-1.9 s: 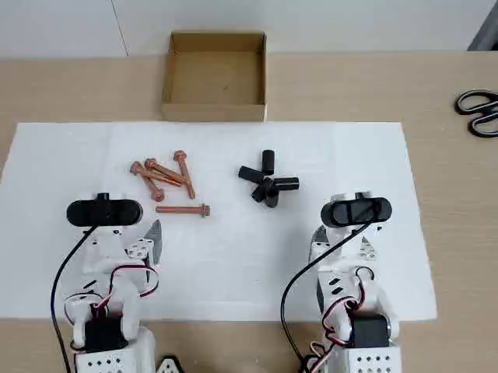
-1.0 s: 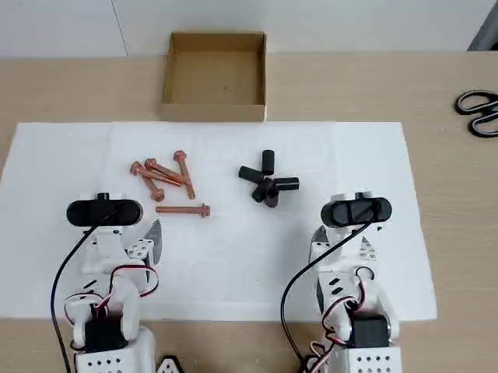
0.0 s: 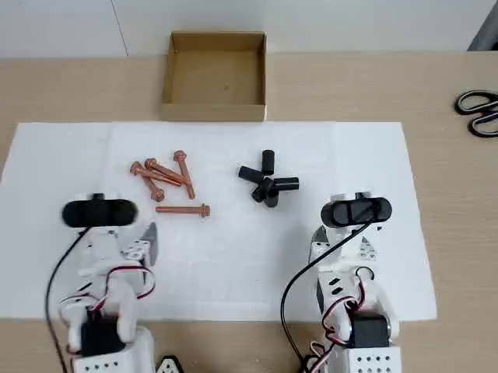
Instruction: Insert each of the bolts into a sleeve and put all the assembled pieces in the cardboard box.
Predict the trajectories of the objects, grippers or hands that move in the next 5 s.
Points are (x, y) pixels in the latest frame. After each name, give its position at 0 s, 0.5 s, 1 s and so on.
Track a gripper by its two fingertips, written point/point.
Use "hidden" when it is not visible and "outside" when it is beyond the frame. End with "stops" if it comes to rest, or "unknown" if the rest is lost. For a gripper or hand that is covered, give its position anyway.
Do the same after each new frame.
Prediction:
black sleeve: (268, 162) (268, 162) (268, 162) (268, 162) (268, 162) (268, 162) (268, 162) (269, 162) (278, 154) hidden hidden
left gripper: (111, 218)/(153, 222) (53, 223)/(104, 218) (62, 219)/(101, 207) (63, 213)/(101, 202) (63, 211)/(100, 200) (67, 217)/(104, 206) (70, 221)/(108, 210) (70, 221)/(108, 210) (70, 221)/(108, 210) (92, 208)/(129, 200) (128, 187)/(163, 183)
right gripper: (331, 217)/(342, 215) (331, 217)/(342, 215) (358, 211)/(383, 218) (347, 169)/(375, 174) (286, 154)/(313, 152) (271, 156)/(297, 154) (259, 160)/(283, 156) (262, 162)/(278, 160) (270, 155)/(286, 153) (278, 160)/(294, 157) (285, 173)/(301, 171)

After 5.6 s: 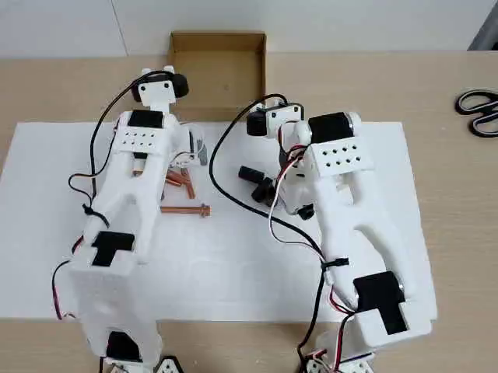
copper bolt: (184, 174) (184, 174) (187, 173) (196, 167) (204, 133) (202, 108) (195, 124) (200, 135) (202, 142) (209, 147) (217, 136)
black sleeve: hidden hidden hidden hidden hidden (315, 190) hidden (307, 194) (302, 192) (289, 183) (288, 174)
left gripper: (171, 161)/(205, 162) (174, 164)/(207, 165) (181, 166)/(193, 166) (192, 159)/(202, 160) (199, 125)/(210, 126) (197, 97)/(209, 98) (190, 109)/(202, 109) (194, 120)/(206, 120) (195, 126)/(208, 127) (203, 133)/(216, 134) (211, 122)/(224, 123)
right gripper: (293, 190)/(309, 186) (293, 190)/(309, 186) (293, 190)/(309, 186) (294, 189)/(309, 186) (295, 189)/(311, 185) (303, 193)/(320, 186) (305, 189)/(323, 181) (299, 195)/(317, 186) (294, 193)/(312, 186) (279, 183)/(298, 175) (277, 174)/(297, 166)

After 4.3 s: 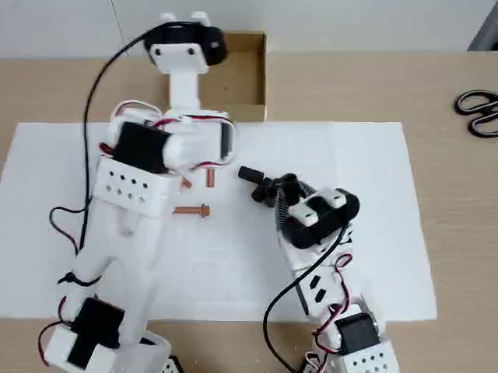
copper bolt: (211, 152) (207, 141) (233, 127) (259, 113) (266, 97) (269, 97) (275, 107) (280, 113) (285, 120) (286, 137) (287, 151)
black sleeve: (290, 188) (287, 175) stops
left gripper: (205, 137)/(217, 138) (201, 127)/(213, 127) (227, 116)/(241, 117) (253, 105)/(269, 107) (260, 91)/(278, 94) (262, 92)/(281, 94) (268, 100)/(287, 102) (273, 107)/(291, 109) (278, 114)/(296, 116) (279, 130)/(297, 133) (279, 144)/(297, 148)
right gripper: (280, 188)/(300, 181) (277, 175)/(296, 167) (278, 172)/(298, 164) stops

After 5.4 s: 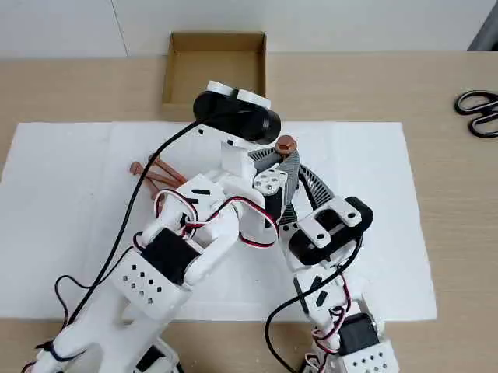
copper bolt: (286, 156) (287, 163) (289, 173) (289, 173) (299, 170) hidden hidden hidden hidden hidden (236, 82)
black sleeve: (289, 173) (289, 174) (289, 174) (289, 175) (300, 173) hidden hidden hidden hidden hidden (239, 90)
left gripper: (278, 148)/(296, 152) (277, 149)/(307, 158) (275, 151)/(321, 165) (153, 124)/(201, 124) (109, 172)/(154, 171) (111, 181)/(156, 180) (111, 184)/(156, 184) (112, 186)/(156, 186) stops
right gripper: (279, 172)/(299, 164) (279, 172)/(299, 164) (279, 172)/(299, 164) (279, 172)/(299, 164) (285, 153)/(305, 146) (263, 77)/(279, 71) (231, 58)/(245, 53) (221, 72)/(240, 65) (218, 57)/(245, 48) (227, 54)/(255, 46) (256, 87)/(285, 81)

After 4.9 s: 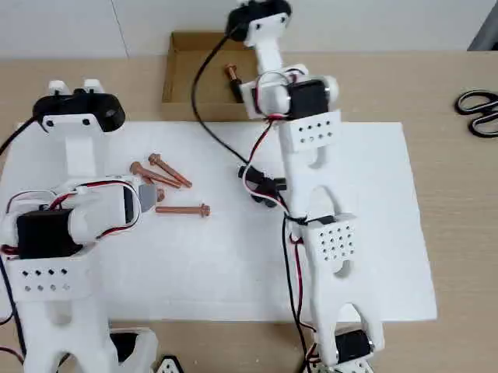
right gripper: (247, 87)/(276, 81) (289, 85)/(320, 84) (296, 138)/(326, 136) (283, 174)/(311, 171) (268, 178)/(295, 174) (265, 186)/(291, 182) (262, 195)/(286, 191) (254, 196)/(278, 190) (249, 197)/(272, 190) (248, 198)/(269, 192) (257, 195)/(279, 191)

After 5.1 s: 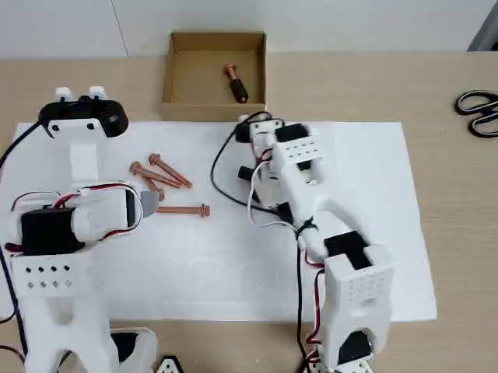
copper bolt: (170, 170) (170, 170) (170, 170) (170, 170) (170, 170) (170, 170) (170, 170) (170, 170) (172, 167) (175, 165) (177, 162)
left gripper: (114, 196)/(159, 196) (114, 196)/(159, 196) (114, 196)/(159, 196) (114, 196)/(159, 196) (114, 196)/(159, 196) (114, 196)/(159, 196) (114, 196)/(159, 196) (125, 176)/(164, 168) (141, 171)/(169, 163) (156, 166)/(174, 159) (168, 162)/(177, 155)
right gripper: (260, 194)/(282, 190) (265, 195)/(286, 191) (265, 197)/(286, 194) (267, 198)/(285, 196) (268, 198)/(284, 196) (268, 199)/(282, 197) (275, 195)/(289, 193) (303, 171)/(318, 169) (302, 172)/(318, 171) stops

